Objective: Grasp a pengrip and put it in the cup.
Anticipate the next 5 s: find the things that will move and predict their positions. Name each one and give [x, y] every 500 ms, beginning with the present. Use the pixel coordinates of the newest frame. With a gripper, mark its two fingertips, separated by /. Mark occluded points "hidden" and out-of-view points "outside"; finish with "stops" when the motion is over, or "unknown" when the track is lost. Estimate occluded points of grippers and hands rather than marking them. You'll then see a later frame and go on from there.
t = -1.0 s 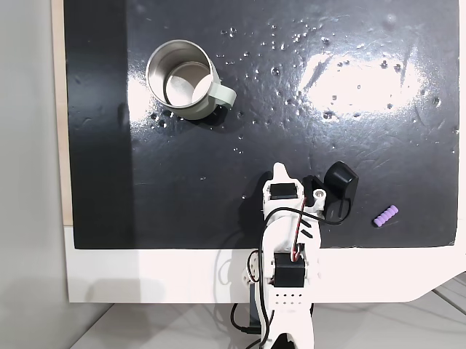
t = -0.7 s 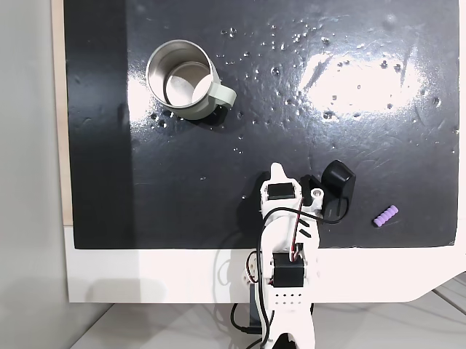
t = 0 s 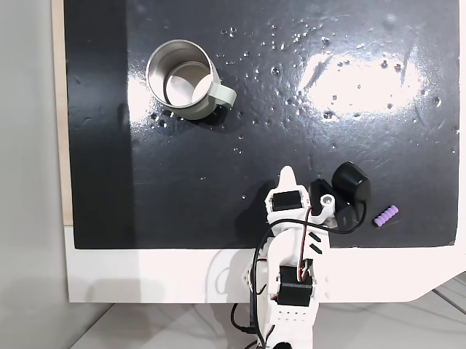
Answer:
gripper: [293, 169]/[293, 169] [304, 193]/[304, 193] [335, 204]/[335, 204] [385, 216]/[382, 211] [417, 233]/[407, 218] [405, 226]/[388, 204] [403, 231]/[384, 211] [392, 228]/[373, 210] [386, 228]/[371, 215] [388, 228]/[386, 226] [391, 213]/[390, 212]

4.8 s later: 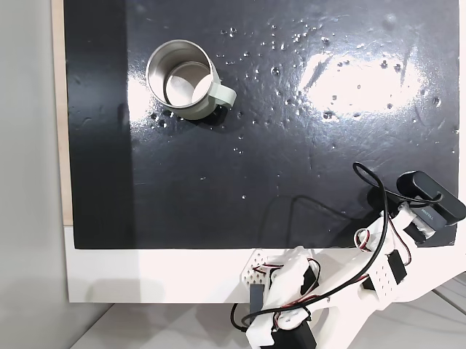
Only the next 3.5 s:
purple ribbed pen grip: hidden hidden hidden hidden [197, 57] [181, 65] [169, 70] hidden
gripper: [390, 226]/[390, 225] [389, 193]/[389, 192] [331, 154]/[331, 153] [279, 96]/[279, 95] [213, 60]/[213, 59] [164, 64]/[164, 63] [160, 77]/[150, 53] [160, 78]/[150, 54]

